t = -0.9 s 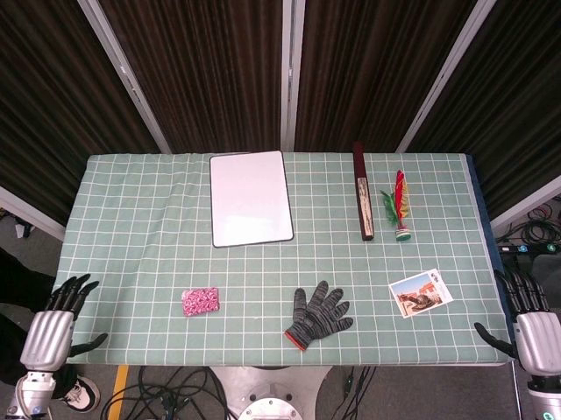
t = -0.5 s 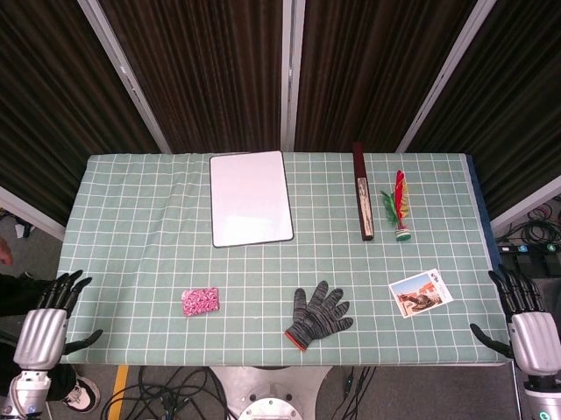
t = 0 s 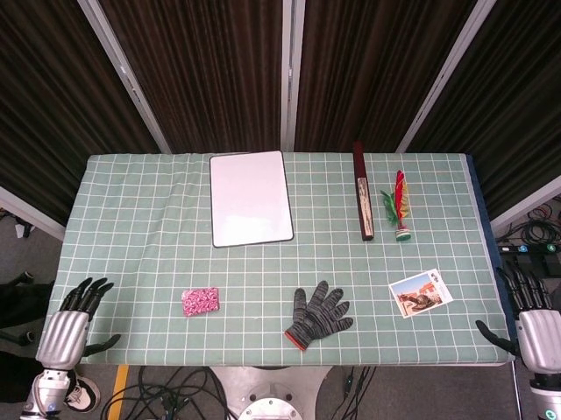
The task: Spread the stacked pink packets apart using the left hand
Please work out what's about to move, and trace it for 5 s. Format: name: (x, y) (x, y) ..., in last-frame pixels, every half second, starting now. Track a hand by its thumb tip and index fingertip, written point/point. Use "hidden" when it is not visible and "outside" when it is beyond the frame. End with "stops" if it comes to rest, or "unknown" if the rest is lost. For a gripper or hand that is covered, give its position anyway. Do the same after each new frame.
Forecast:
pink patterned packet: (201, 301) (201, 301) (201, 301) (201, 301) (201, 301) (201, 301) (201, 301) (201, 300) (200, 298) (192, 289) (174, 273)
left robot hand: (120, 335)/(113, 283) (145, 329)/(145, 278) (164, 327)/(170, 277) (188, 323)/(197, 274) (203, 324)/(214, 276) (205, 322)/(214, 275) (204, 318)/(211, 274) (205, 314)/(210, 275) (205, 312)/(210, 276) (198, 302)/(201, 267) (180, 286)/(180, 251)

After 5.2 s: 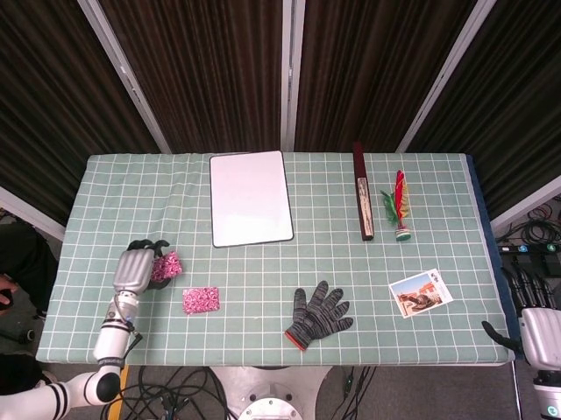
pink patterned packet: (201, 300) (201, 300) (201, 300) (201, 300) (201, 300) (201, 300) (202, 299) (203, 299) (206, 292) (219, 274) (230, 268)
left robot hand: (170, 279)/(168, 245) (179, 287)/(179, 245) (199, 312)/(203, 269) (204, 315)/(209, 272) (203, 315)/(208, 273) (202, 314)/(208, 273) (203, 313)/(207, 272) (205, 312)/(208, 273) (209, 305)/(210, 266) (221, 286)/(224, 248) (226, 280)/(230, 238)

